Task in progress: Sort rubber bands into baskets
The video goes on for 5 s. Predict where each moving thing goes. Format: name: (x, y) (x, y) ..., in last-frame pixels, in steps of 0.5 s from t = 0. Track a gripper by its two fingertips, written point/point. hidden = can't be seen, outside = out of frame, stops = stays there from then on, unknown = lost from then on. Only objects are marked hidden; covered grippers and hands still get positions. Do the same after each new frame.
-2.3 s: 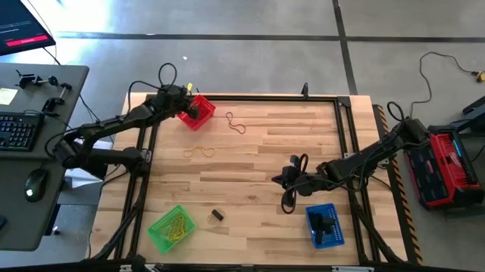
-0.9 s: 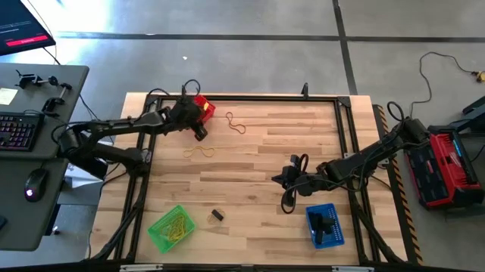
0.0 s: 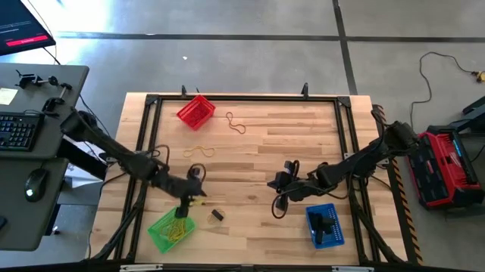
wide black rubber band: (217, 215) (217, 215) (217, 215) (217, 215) (218, 213) (219, 209) (224, 202) (229, 191) (230, 184) (228, 176) (227, 175)
robot's left gripper: (207, 197)/(205, 203) (208, 204)/(207, 211) (217, 209)/(215, 216) (218, 207)/(217, 214) (216, 211)/(216, 211) (218, 207)/(218, 207) (223, 201)/(223, 201) (228, 189)/(228, 189) (228, 182)/(228, 182) (223, 173)/(223, 173) (224, 174)/(224, 174)

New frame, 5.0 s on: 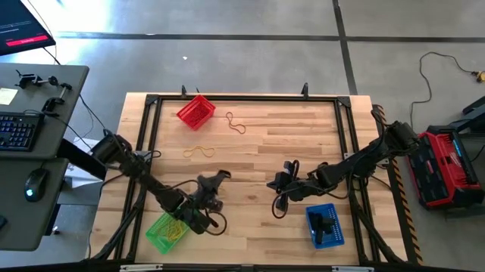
wide black rubber band: (227, 175) (245, 182) (257, 184) (262, 185) (264, 187) (265, 188) (265, 188) (266, 190) (277, 197) (293, 208) (319, 224)
robot's left gripper: (224, 174)/(224, 174) (245, 188)/(245, 188) (255, 182)/(255, 182) (260, 185)/(260, 185) (261, 187)/(261, 188) (261, 186)/(261, 189) (262, 187)/(262, 187) (262, 188)/(262, 189) (261, 193)/(260, 200) (262, 200)/(260, 209) (263, 201)/(261, 210)
robot's right gripper: (267, 185)/(267, 185) (266, 186)/(266, 186) (263, 188)/(265, 180) (262, 189)/(263, 182) (263, 188)/(263, 188) (266, 188)/(266, 188) (264, 194)/(267, 182) (265, 189)/(265, 188) (270, 191)/(270, 191) (296, 205)/(296, 205) (322, 219)/(322, 219)

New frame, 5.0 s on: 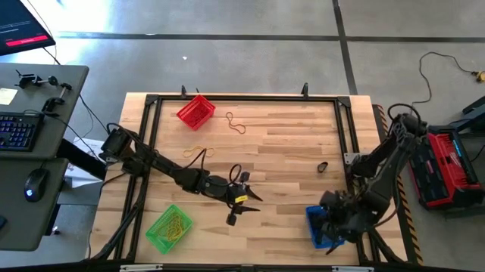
robot's left gripper: (263, 201)/(261, 210) (263, 196)/(262, 204) (256, 185)/(255, 194) (231, 164)/(232, 172) (215, 160)/(215, 163) (206, 153)/(207, 154) (204, 149)/(205, 154) (205, 153)/(205, 158) (206, 155)/(205, 159) (207, 157)/(207, 157) (200, 160)/(200, 160)
robot's right gripper: (322, 219)/(322, 219) (329, 221)/(329, 220) (330, 225)/(334, 219) (323, 225)/(325, 218) (300, 207)/(301, 206) (275, 195)/(275, 195) (272, 191)/(272, 191) (272, 192)/(272, 192) stops

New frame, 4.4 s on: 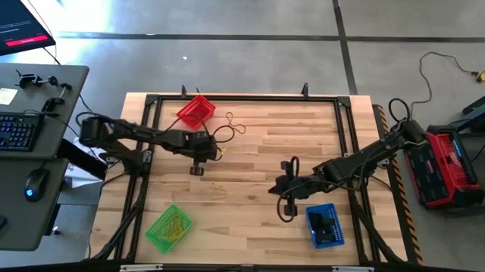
yellow rubber band: hidden hidden hidden (175, 204) (168, 218) hidden hidden hidden (175, 226) stops
robot's left gripper: (208, 156)/(208, 157) (202, 159)/(202, 159) (190, 175)/(190, 175) (171, 202)/(170, 202) (169, 221)/(169, 221) (170, 230)/(170, 230) (166, 220)/(166, 224) (187, 215)/(187, 216) (211, 195)/(211, 195) (225, 156)/(225, 156) (229, 137)/(229, 137)
robot's right gripper: (269, 192)/(269, 192) (268, 192)/(268, 192) (269, 190)/(269, 190) (269, 190)/(269, 190) (269, 190)/(269, 190) (269, 190)/(269, 190) (269, 190)/(269, 190) (267, 188)/(267, 188) (262, 188)/(262, 188) (262, 182)/(262, 182) (261, 183)/(261, 183)

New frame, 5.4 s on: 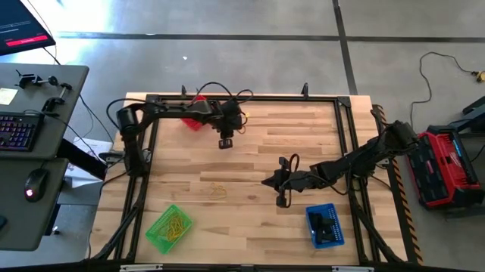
red rubber band: (235, 123) (235, 123) (235, 123) (232, 119) (218, 109) hidden hidden hidden hidden hidden (197, 114)
robot's left gripper: (232, 131)/(232, 135) (235, 124)/(235, 130) (234, 127)/(233, 130) (228, 125)/(228, 125) (218, 99)/(218, 99) (199, 92)/(199, 92) (194, 103)/(194, 103) (194, 111)/(194, 111) (196, 111)/(197, 113) (220, 110)/(220, 110) (238, 129)/(238, 129)

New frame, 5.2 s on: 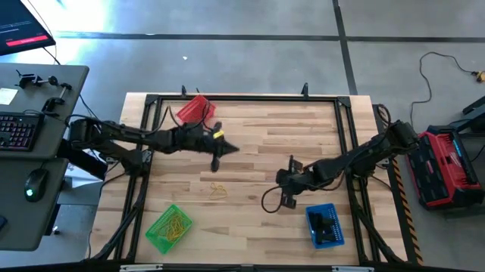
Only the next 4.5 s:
robot's left gripper: (239, 148)/(239, 148) (234, 172)/(234, 172) stops
robot's right gripper: (278, 186)/(278, 186) (313, 175)/(313, 175) (321, 174)/(325, 170) (316, 177)/(316, 177) (313, 194)/(313, 194) (322, 179)/(325, 174) (315, 167)/(319, 163) (314, 167)/(315, 165) (296, 184)/(296, 184) (313, 223)/(313, 223)

